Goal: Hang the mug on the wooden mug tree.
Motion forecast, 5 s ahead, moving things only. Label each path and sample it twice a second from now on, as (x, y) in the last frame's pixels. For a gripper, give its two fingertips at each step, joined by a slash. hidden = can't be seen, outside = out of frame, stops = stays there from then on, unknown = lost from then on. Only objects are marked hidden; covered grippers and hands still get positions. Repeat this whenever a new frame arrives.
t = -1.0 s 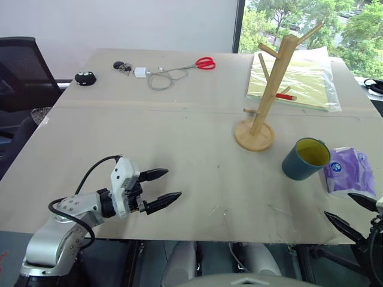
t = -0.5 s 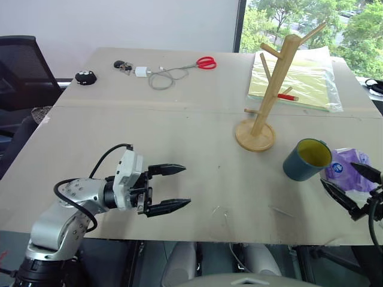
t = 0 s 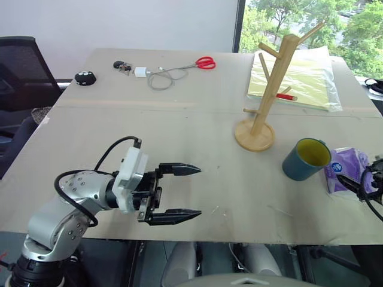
teal mug with yellow interior: (306, 159) (306, 159) (306, 159) (306, 159) (306, 159) (306, 159) (298, 158) (294, 158) (297, 142) (285, 120) (282, 117)
purple tissue pack: (349, 173) (349, 173) (357, 159) (354, 124) (354, 123) (354, 123) (354, 123) (354, 123) (354, 123) (354, 123) hidden
left gripper: (201, 170)/(202, 212) (202, 158)/(205, 200) (200, 157)/(205, 197) (202, 150)/(210, 189) (201, 146)/(208, 185) (198, 144)/(203, 182) (194, 145)/(200, 182) (193, 145)/(199, 182) (193, 142)/(200, 179) (189, 136)/(197, 172) (180, 133)/(190, 169)
right gripper: (363, 164)/(337, 175) (350, 169)/(339, 179) (355, 156)/(351, 163) (349, 124)/(343, 131) (354, 139)/(335, 151) (336, 137)/(321, 151) (318, 137)/(309, 151) (302, 138)/(300, 144) (309, 134)/(308, 138) (299, 104)/(297, 109) (294, 101)/(293, 105)

